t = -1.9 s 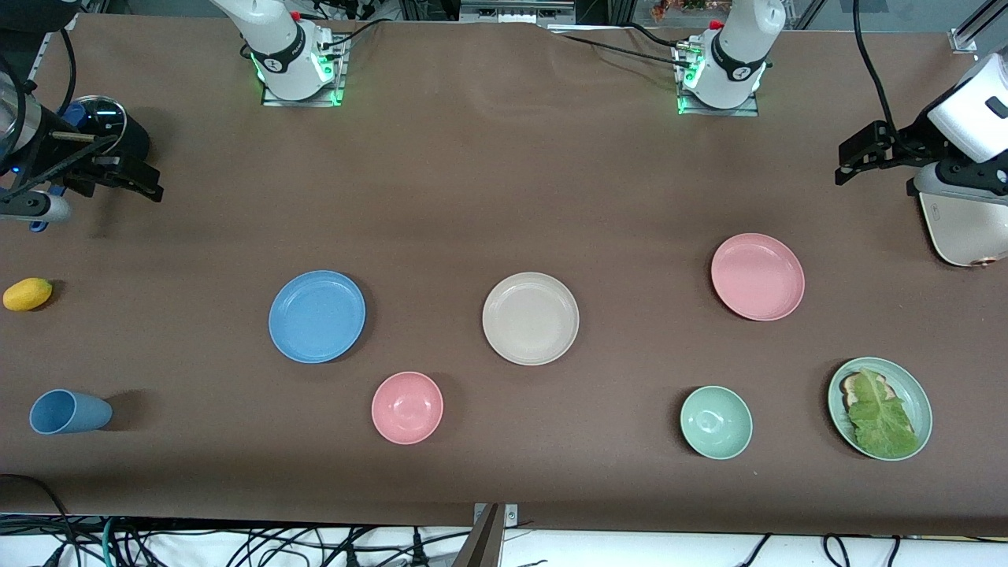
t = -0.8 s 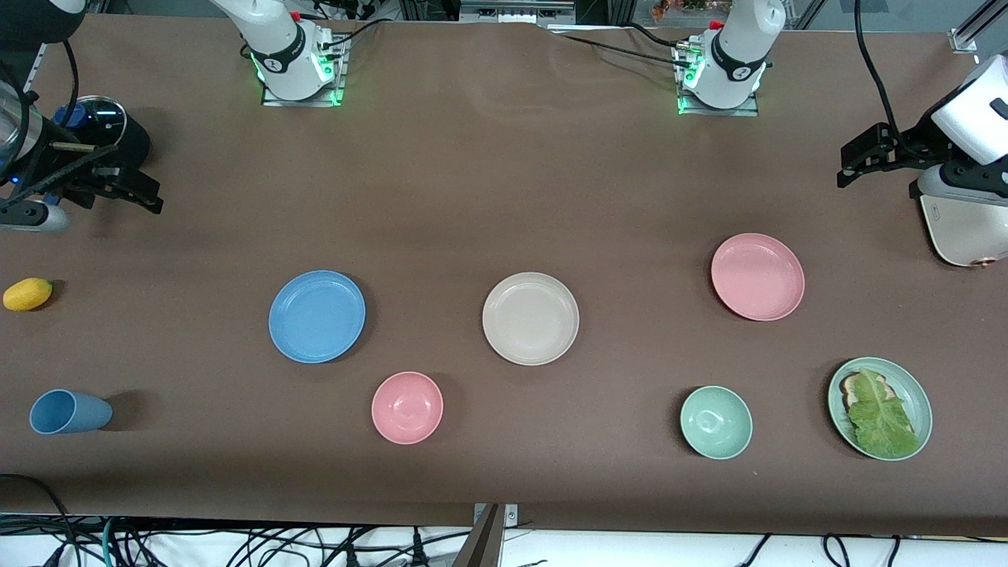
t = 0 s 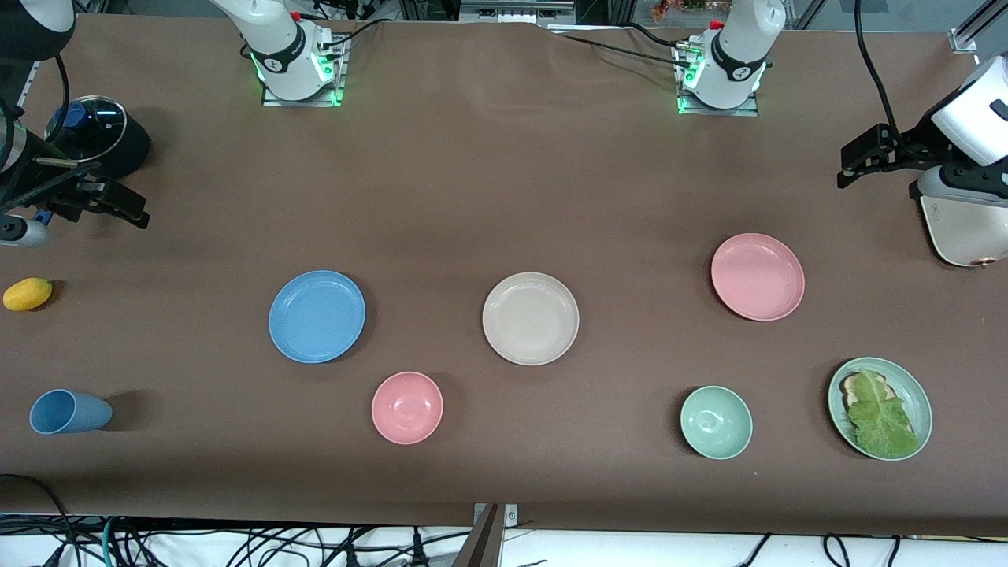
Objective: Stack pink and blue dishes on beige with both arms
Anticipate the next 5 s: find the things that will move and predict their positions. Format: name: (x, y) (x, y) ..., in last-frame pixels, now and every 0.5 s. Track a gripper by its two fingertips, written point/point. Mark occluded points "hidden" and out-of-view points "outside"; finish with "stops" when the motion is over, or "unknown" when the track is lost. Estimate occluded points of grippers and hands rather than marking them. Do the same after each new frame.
robot's left gripper: (841, 182)/(908, 192) (842, 185)/(909, 195) (839, 191)/(905, 200) (819, 217)/(882, 226) (772, 273)/(825, 280) (792, 308)/(837, 311) (809, 308)/(846, 312) (800, 300)/(835, 304) (789, 282)/(823, 285) (783, 281)/(812, 283) (787, 285)/(791, 286)

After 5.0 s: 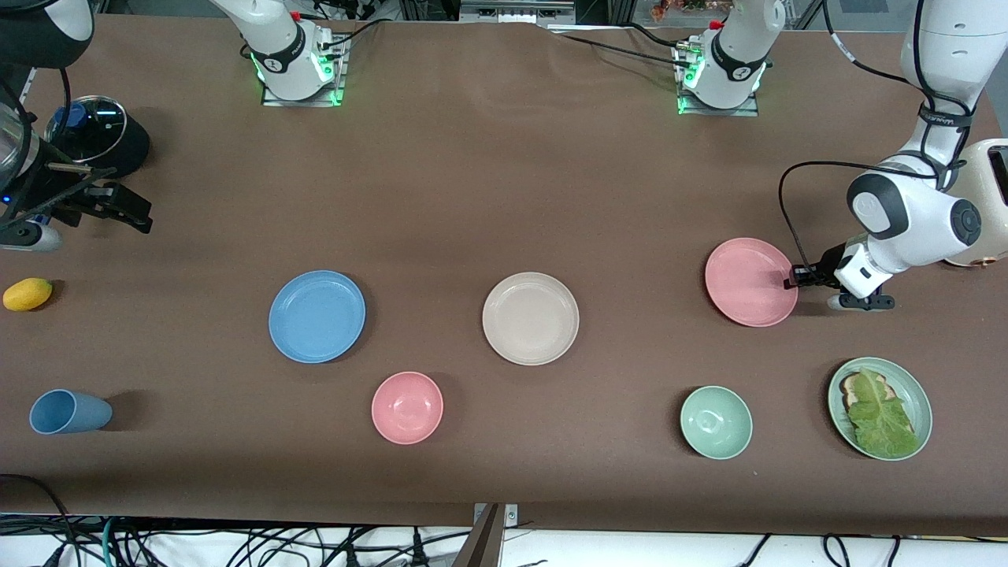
pink plate: (751, 282) (739, 289) (728, 297) (686, 306) (610, 314) (560, 318) (542, 320) (535, 320) stops
robot's left gripper: (787, 285)/(791, 286) (790, 286)/(792, 286) (788, 294)/(790, 294) (733, 303)/(735, 303) (653, 304)/(656, 304) (599, 304)/(602, 303) (580, 304)/(582, 303) (577, 307)/(581, 305) (566, 316)/(596, 307) (625, 320)/(671, 317) (720, 323)/(768, 330)
robot's right gripper: (81, 221)/(146, 227) (79, 221)/(143, 227) (79, 221)/(143, 227) (82, 221)/(146, 226) (81, 219)/(146, 225) (77, 219)/(143, 226) (76, 219)/(142, 226) (76, 219)/(142, 225) (74, 219)/(140, 225) (63, 213)/(134, 219) (136, 230)/(197, 230)

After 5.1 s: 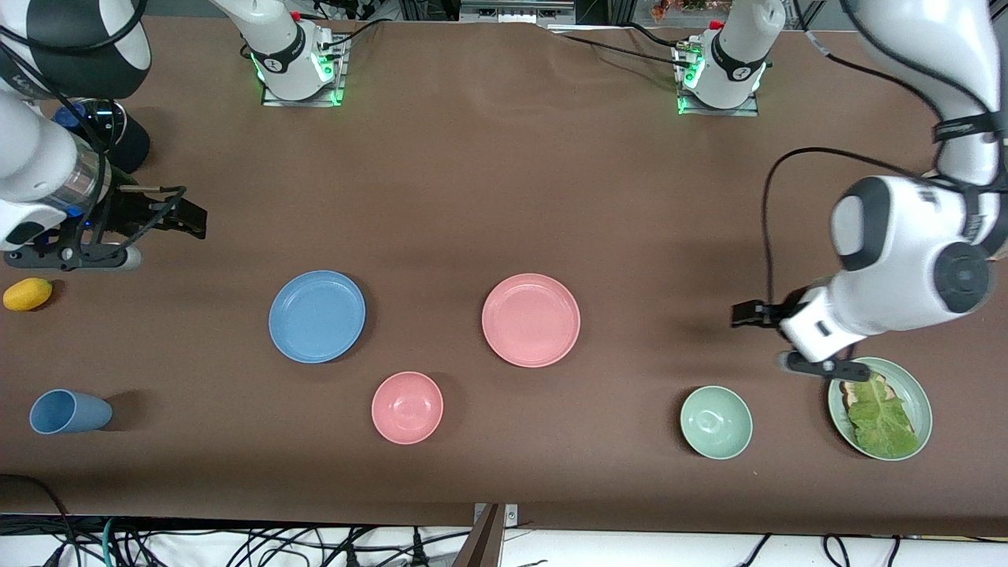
blue plate: (317, 317) (317, 317) (317, 317) (317, 317) (317, 317) (318, 315) (394, 295) (492, 300) (526, 311) stops
robot's left gripper: (735, 321)/(782, 330) (831, 298)/(885, 311) (883, 268)/(947, 282) (892, 251)/(958, 266) (887, 225)/(951, 236) (884, 212)/(947, 220) stops
robot's right gripper: (138, 232)/(199, 232) (154, 249)/(210, 244) (205, 307)/(251, 302) (245, 312)/(284, 308) (266, 314)/(281, 312) (269, 317)/(272, 317) (331, 295)/(333, 295) (456, 286)/(457, 286) (487, 291)/(489, 291) (458, 310)/(469, 314) (363, 294)/(408, 306)

